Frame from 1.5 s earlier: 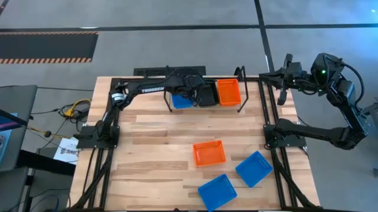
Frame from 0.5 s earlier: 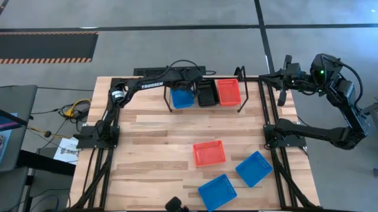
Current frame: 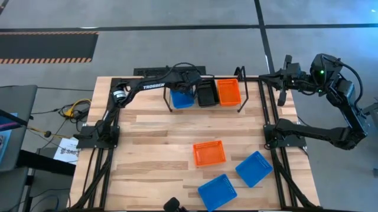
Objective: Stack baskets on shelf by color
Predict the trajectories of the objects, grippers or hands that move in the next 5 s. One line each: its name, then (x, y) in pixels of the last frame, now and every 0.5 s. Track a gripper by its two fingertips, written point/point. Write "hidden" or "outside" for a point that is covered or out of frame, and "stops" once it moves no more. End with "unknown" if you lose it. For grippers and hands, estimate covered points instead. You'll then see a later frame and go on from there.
robot's left gripper: (184, 87)/(184, 87) (188, 86)/(188, 86) (193, 80)/(193, 80) (192, 92)/(192, 92) (187, 106)/(187, 106) (187, 107)/(187, 107) (194, 109)/(194, 109) (196, 111)/(196, 111) (195, 118)/(195, 118) (181, 109)/(181, 109) (172, 101)/(172, 101)
robot's right gripper: (258, 77)/(258, 77) (258, 77)/(258, 77) (257, 78)/(258, 78) (254, 80)/(254, 80) (259, 103)/(259, 103) (267, 124)/(267, 124) (263, 142)/(263, 141) (249, 149)/(249, 148) (227, 143)/(228, 138) (214, 143)/(213, 137) (210, 148)/(210, 143)

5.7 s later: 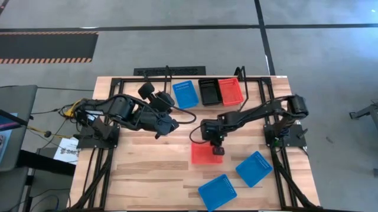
orange plastic basket: (207, 153) (202, 103) (236, 71) (228, 81) (222, 85) (222, 88) (226, 87) (228, 88) (228, 89) stops
robot's left gripper: (172, 101)/(172, 101) (173, 102)/(173, 102) (173, 101)/(173, 101) (174, 95)/(174, 95) (173, 92)/(173, 92) (173, 91)/(173, 91) (172, 89)/(172, 89) (172, 89)/(172, 89) (172, 89)/(172, 89) (174, 87)/(174, 87) (175, 83)/(175, 83)
robot's right gripper: (210, 145)/(210, 145) (213, 93)/(213, 93) (245, 74)/(245, 74) (233, 84)/(233, 84) (229, 90)/(229, 90) (231, 89)/(231, 89) (239, 87)/(239, 87) (236, 90)/(236, 90) (236, 92)/(236, 92) (239, 95)/(239, 95) (239, 97)/(239, 97)

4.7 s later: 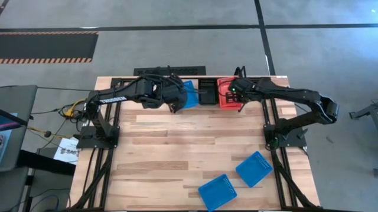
robot's right gripper: (238, 97)/(238, 97) (238, 96)/(239, 96) (234, 93)/(238, 93) (230, 82)/(235, 81) (233, 80)/(233, 80) (228, 82)/(228, 82) (223, 77)/(223, 77) (229, 80)/(229, 80) (225, 75)/(225, 75) stops

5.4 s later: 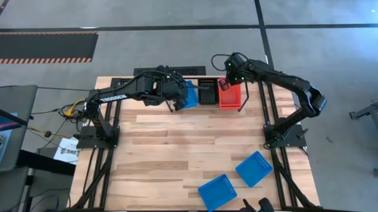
robot's right gripper: (229, 80)/(229, 80) (224, 78)/(224, 78) (228, 79)/(228, 79) (224, 81)/(224, 81) (230, 114)/(230, 114) (233, 117)/(233, 117) (231, 110)/(231, 110) (232, 110)/(232, 110) (247, 115)/(247, 115) (258, 126)/(259, 125) (254, 145)/(255, 142)

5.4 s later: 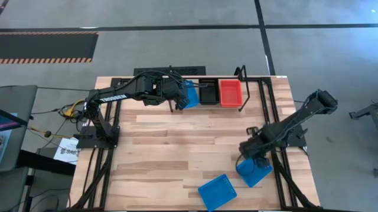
blue plastic basket: (254, 169) (254, 168) (253, 168) (246, 159) (232, 122) (232, 97) (239, 88) (246, 82) (245, 81) (236, 77) (235, 80)
robot's left gripper: (178, 86)/(178, 86) (178, 86)/(178, 86) (179, 88)/(179, 88) (179, 88)/(179, 88) (178, 86)/(178, 86) (191, 81)/(191, 81) (212, 89)/(212, 89) (225, 91)/(225, 91) (231, 93)/(233, 94) (224, 82)/(230, 87) (221, 80)/(223, 81)
robot's right gripper: (254, 154)/(252, 149) (251, 162)/(248, 156) (246, 164)/(243, 159) (240, 149)/(240, 149) (232, 109)/(232, 109) (238, 83)/(238, 83) (243, 81)/(243, 81) (254, 74)/(254, 74) (253, 71)/(253, 71) (242, 70)/(242, 70) (244, 77)/(244, 77)

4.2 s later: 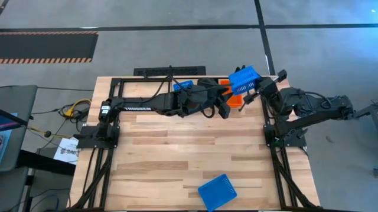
blue plastic basket: (245, 80) (236, 78) (234, 81) (227, 80) (212, 84) (202, 89) (199, 89) (196, 89) (192, 89) stops
robot's left gripper: (229, 88)/(232, 91) (219, 79)/(225, 84) (222, 78)/(222, 78) (221, 77)/(221, 77) (202, 80)/(202, 80) (187, 83)/(187, 83) (184, 87)/(184, 87) (182, 96)/(182, 96) (183, 88)/(183, 88) (177, 90)/(177, 90) (180, 87)/(180, 87)
robot's right gripper: (251, 72)/(251, 72) (240, 73)/(240, 73) (244, 81)/(245, 80) (240, 87)/(251, 79) (252, 105)/(261, 92) stops

